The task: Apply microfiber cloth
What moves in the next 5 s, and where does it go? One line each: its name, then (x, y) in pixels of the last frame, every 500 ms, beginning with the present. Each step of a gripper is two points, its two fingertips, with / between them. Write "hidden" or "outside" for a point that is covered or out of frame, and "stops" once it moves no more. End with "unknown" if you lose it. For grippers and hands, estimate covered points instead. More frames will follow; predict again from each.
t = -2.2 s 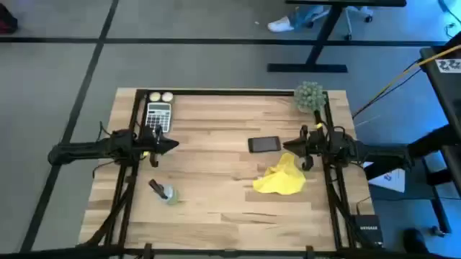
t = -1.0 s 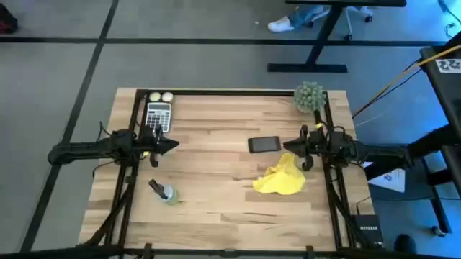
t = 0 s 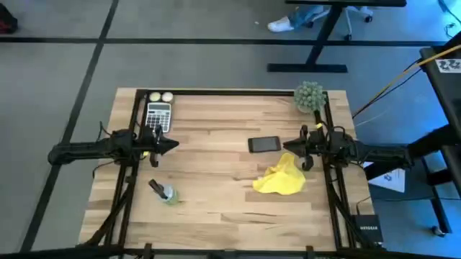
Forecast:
black smartphone: (264, 145) (264, 145) (264, 145) (264, 145) (264, 145) (264, 145) (264, 145) (264, 145) (261, 146) (256, 144) (253, 144)
left gripper: (179, 142)/(179, 144) (179, 142)/(179, 144) (177, 139)/(177, 140) (174, 122)/(175, 123) (210, 120)/(210, 121) (246, 129)/(246, 131) (253, 139)/(253, 142) (252, 145)/(252, 147) (251, 142)/(250, 144) (247, 136)/(246, 139) (244, 136)/(243, 139)
right gripper: (283, 144)/(283, 146) (283, 144)/(283, 146) (283, 144)/(283, 146) (283, 144)/(283, 146) (283, 144)/(283, 146) (283, 140)/(283, 142) (283, 135)/(283, 138) (283, 140)/(283, 142) (276, 148)/(276, 150) (269, 148)/(269, 150) (265, 149)/(265, 151)

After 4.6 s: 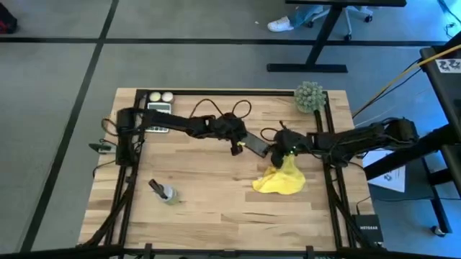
black smartphone: (255, 144) (253, 144) (251, 144) (250, 144) (251, 144) (246, 143) (244, 142) (245, 143) (246, 145) (250, 140) (247, 142)
left gripper: (246, 135)/(246, 138) (244, 136)/(243, 139) (241, 136)/(240, 139) (240, 135)/(238, 140) (242, 134)/(238, 142) (242, 135)/(237, 144) (242, 134)/(237, 145) (242, 136)/(238, 147) (243, 138)/(240, 149) (246, 137)/(245, 145) (245, 139)/(245, 146)
right gripper: (267, 147)/(267, 150) (265, 149)/(265, 151) (262, 151)/(262, 153) (262, 147)/(262, 149) (262, 144)/(262, 146) (255, 145)/(255, 147) (251, 145)/(251, 147) (252, 143)/(252, 145) (254, 139)/(254, 142) (262, 138)/(262, 140) (257, 127)/(256, 130)

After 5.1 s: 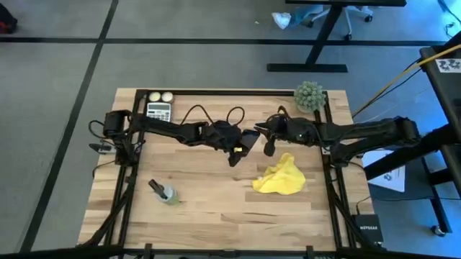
black smartphone: (246, 142) (236, 140) (208, 138) (171, 137) (159, 144) (158, 145) (158, 145) (158, 145) (158, 151) (158, 162) (162, 176)
small spray bottle: (166, 194) (166, 194) (166, 194) (166, 194) (166, 194) (166, 194) (166, 190) (170, 183) (171, 180) (171, 180) (175, 183)
left gripper: (245, 140)/(244, 147) (235, 138)/(234, 145) (207, 135)/(208, 142) (170, 135)/(171, 141) (157, 140)/(160, 147) (156, 142)/(159, 148) (156, 142)/(158, 148) (156, 142)/(158, 148) (156, 149)/(159, 155) (156, 161)/(159, 166) (160, 174)/(164, 179)
right gripper: (255, 124)/(254, 128) (259, 147)/(258, 150) (238, 168)/(240, 176) (198, 184)/(199, 198) (173, 187)/(171, 203) (168, 188)/(163, 203) (170, 178)/(164, 192) (176, 173)/(170, 189) (181, 175)/(176, 191) (187, 180)/(181, 196) (190, 181)/(185, 196)

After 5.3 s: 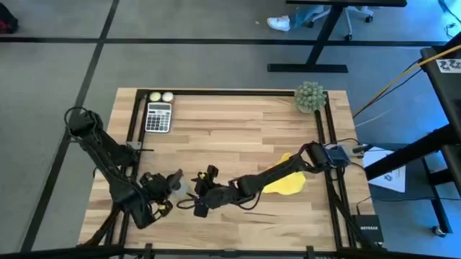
black smartphone: (166, 185) (176, 187) (172, 196) (170, 205) (177, 200) (182, 192) (177, 191) (173, 196) (173, 191) (170, 195) (164, 206)
small spray bottle: (179, 186) (185, 189) (189, 196) (192, 201) (191, 202) stops
left gripper: (164, 183)/(168, 189) (174, 185)/(176, 191) (169, 194)/(172, 200) (167, 204)/(170, 209) (173, 199)/(176, 204) (179, 191)/(181, 196) (174, 190)/(176, 196) (169, 195)/(171, 201) (170, 190)/(172, 196) (167, 194)/(170, 200) (162, 204)/(164, 209)
right gripper: (191, 180)/(186, 194) (197, 180)/(192, 196) (201, 187)/(198, 199) (205, 193)/(202, 204) (204, 194)/(201, 205) (203, 194)/(202, 206) (207, 193)/(206, 204) (202, 192)/(201, 204) (205, 194)/(204, 206) stops

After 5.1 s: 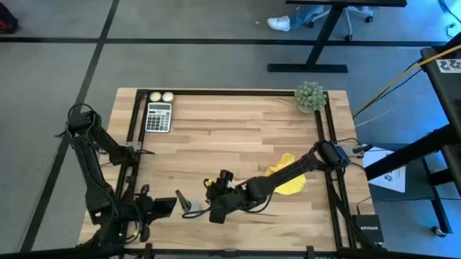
black smartphone: (163, 208) (170, 201) (165, 197) (162, 194) (162, 191) (164, 187) (166, 186) (168, 185) (172, 184) (178, 183) (185, 182)
left gripper: (161, 206)/(163, 211) (168, 199)/(170, 204) (163, 195)/(165, 200) (160, 192)/(162, 198) (160, 189)/(162, 195) (161, 186)/(164, 192) (163, 185)/(166, 190) (166, 183)/(168, 189) (170, 182)/(172, 188) (176, 181)/(178, 186) (182, 180)/(185, 185)
right gripper: (206, 194)/(205, 204) (205, 192)/(202, 204) (209, 190)/(205, 205) (210, 187)/(205, 203) (207, 186)/(203, 206) (201, 190)/(200, 213) (195, 187)/(193, 211) (190, 185)/(187, 208) stops

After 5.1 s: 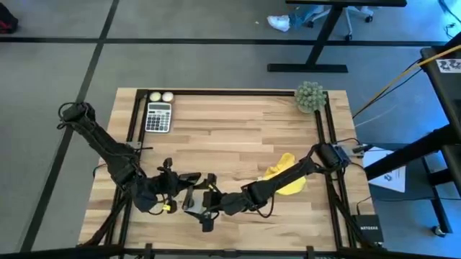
black smartphone: (186, 181) (187, 181) (185, 178) (186, 169) (195, 158) (220, 150) (242, 150) (248, 154) (250, 149) (250, 146) (249, 143)
yellow microfiber cloth: (281, 178) (281, 178) (281, 178) (281, 178) (281, 178) (281, 178) (280, 178) (277, 177) (276, 175) (267, 167) (258, 160)
left gripper: (184, 180)/(186, 185) (185, 180)/(187, 185) (183, 177)/(185, 182) (184, 167)/(186, 173) (194, 156)/(194, 161) (220, 147)/(220, 154) (241, 149)/(240, 154) (247, 152)/(246, 158) (248, 148)/(248, 153) (248, 145)/(247, 150) (248, 142)/(247, 147)
right gripper: (190, 187)/(184, 211) (191, 187)/(186, 207) (193, 187)/(188, 205) (203, 188)/(199, 204) (222, 187)/(222, 203) (253, 184)/(254, 200) (276, 179)/(278, 194) (281, 178)/(280, 187) (277, 177)/(276, 181) (269, 167)/(268, 171) (260, 157)/(260, 160)

